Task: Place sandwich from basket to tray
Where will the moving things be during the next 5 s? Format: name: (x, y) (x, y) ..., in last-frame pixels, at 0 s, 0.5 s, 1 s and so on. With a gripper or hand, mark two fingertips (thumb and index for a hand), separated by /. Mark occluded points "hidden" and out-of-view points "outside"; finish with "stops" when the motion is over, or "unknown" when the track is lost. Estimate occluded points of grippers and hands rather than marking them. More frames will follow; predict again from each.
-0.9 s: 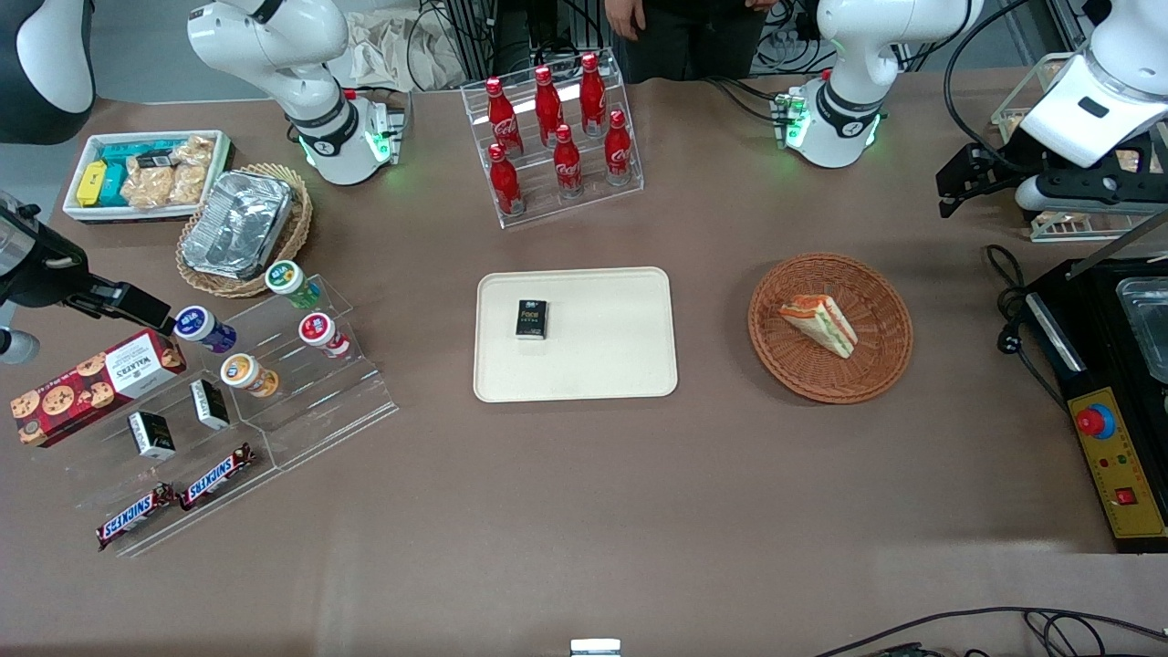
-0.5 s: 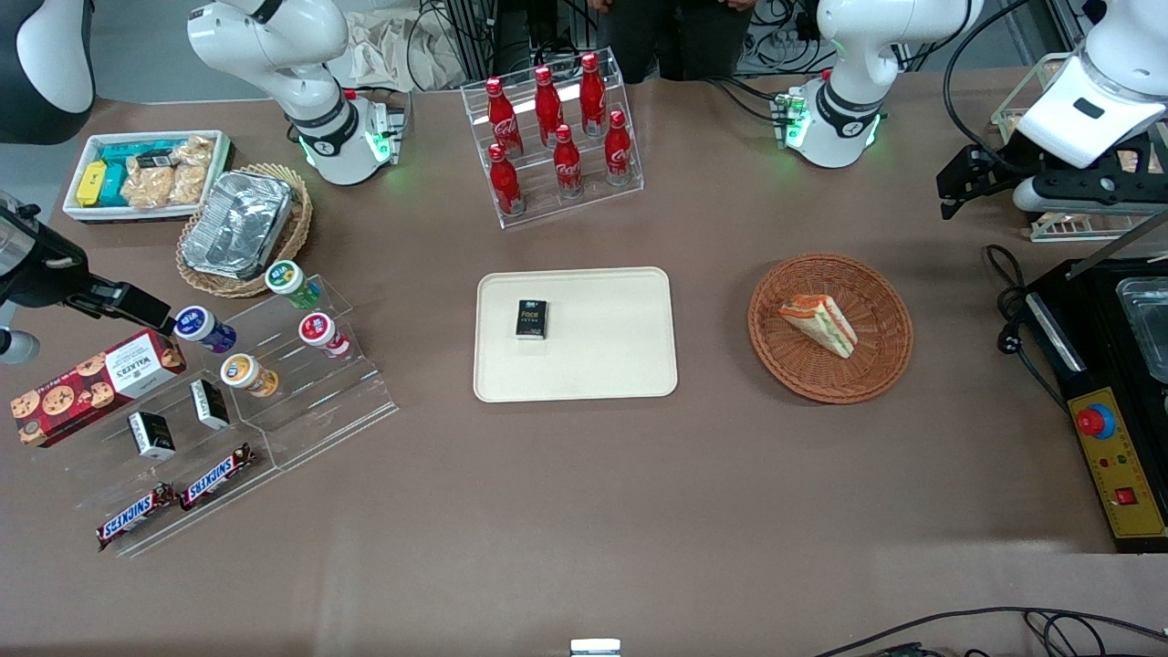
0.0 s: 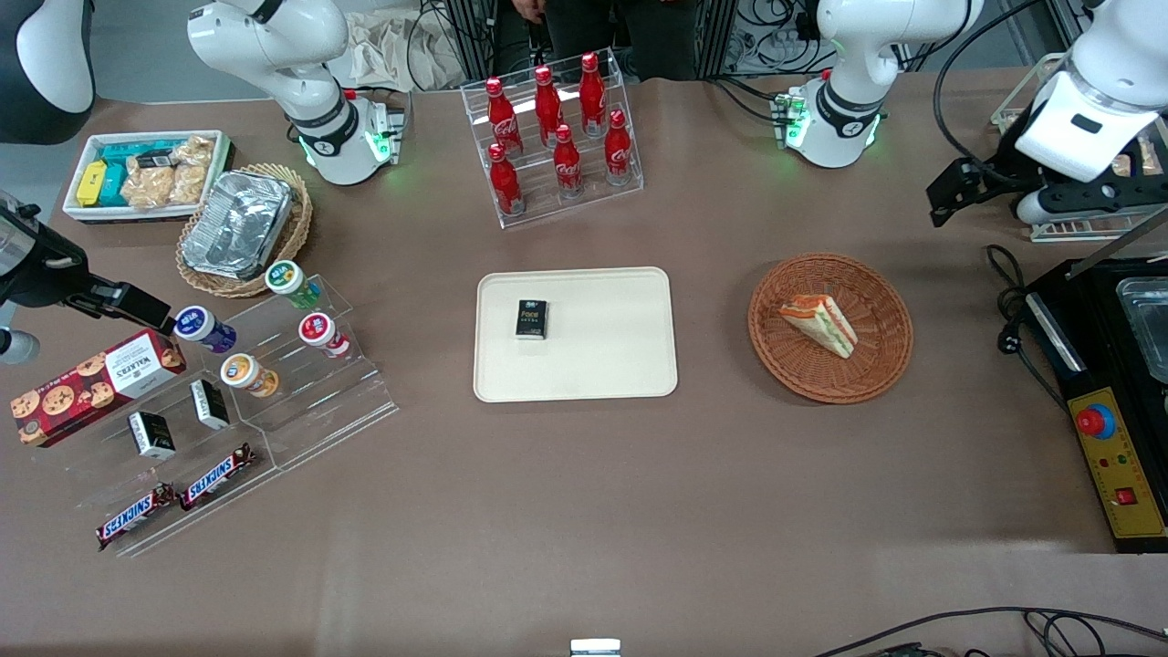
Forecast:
wrapped triangular sandwich: (821, 323) (821, 323) (821, 323) (821, 323) (821, 323) (821, 323) (821, 323) (821, 323) (824, 324) (831, 330) (763, 319)
human hand on the left: (542, 13)/(538, 24) (539, 11)/(535, 22) (584, 26)/(577, 38) (565, 24)/(558, 35) (537, 18)/(532, 31) stops
human hand on the right: outside (677, 2)/(685, 7) (723, 2)/(730, 5) (706, 2)/(712, 5) outside outside outside outside outside outside outside
gripper: (935, 222)/(1008, 214) (885, 231)/(941, 200) (863, 263)/(913, 227) (840, 307)/(882, 272) (828, 326)/(862, 289) (814, 338)/(847, 302) (810, 333)/(842, 300) (803, 336)/(833, 306) (810, 332)/(823, 319) (827, 328)/(836, 319) (784, 310)/(795, 303)

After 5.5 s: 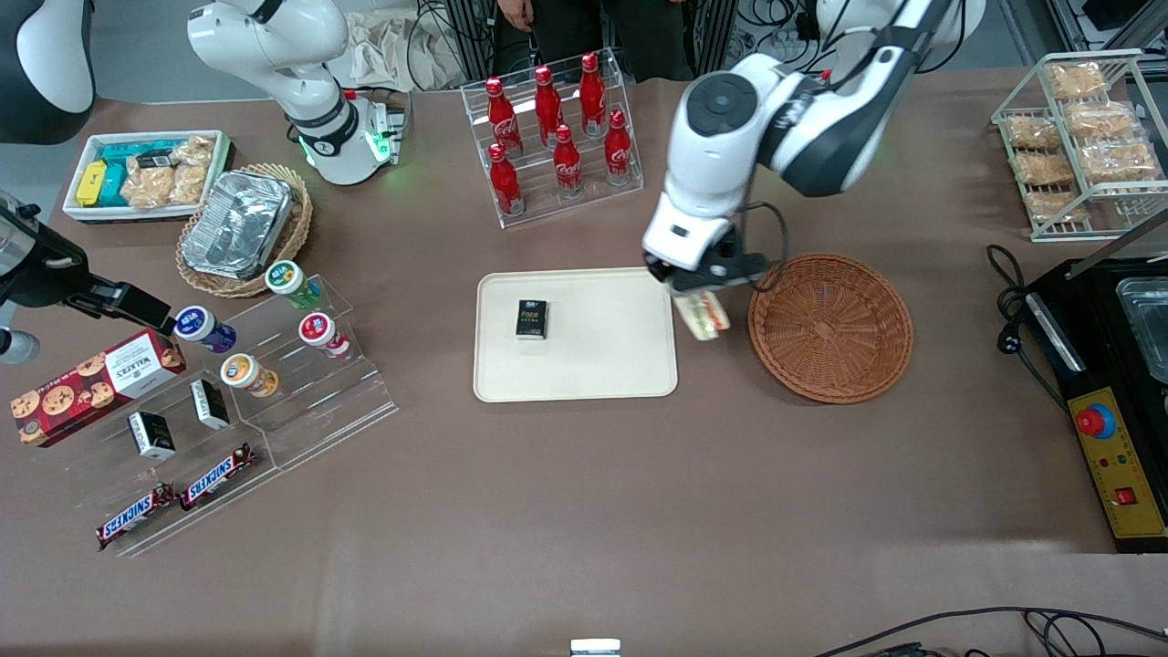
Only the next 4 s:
wrapped triangular sandwich: (701, 308) (669, 310) (655, 321) (654, 331) stops
human hand on the left: (533, 18)/(527, 31) (534, 18)/(530, 31) (535, 18)/(531, 31) (534, 18)/(529, 30) (537, 17)/(532, 28) (563, 15)/(557, 27) (619, 12)/(613, 24) (651, 14)/(644, 26) (655, 16)/(648, 29)
human hand on the right: outside outside outside (672, 2)/(677, 5) (675, 5)/(681, 11) (704, 10)/(710, 19) (757, 13)/(761, 24) outside (796, 18)/(801, 29)
gripper: (680, 287)/(693, 283) (647, 280)/(659, 280) (638, 306)/(649, 307) (645, 320)/(656, 321) (636, 323)/(661, 326) (629, 324)/(678, 326) (689, 306)/(750, 303) (775, 291)/(842, 286) (887, 264)/(959, 265)

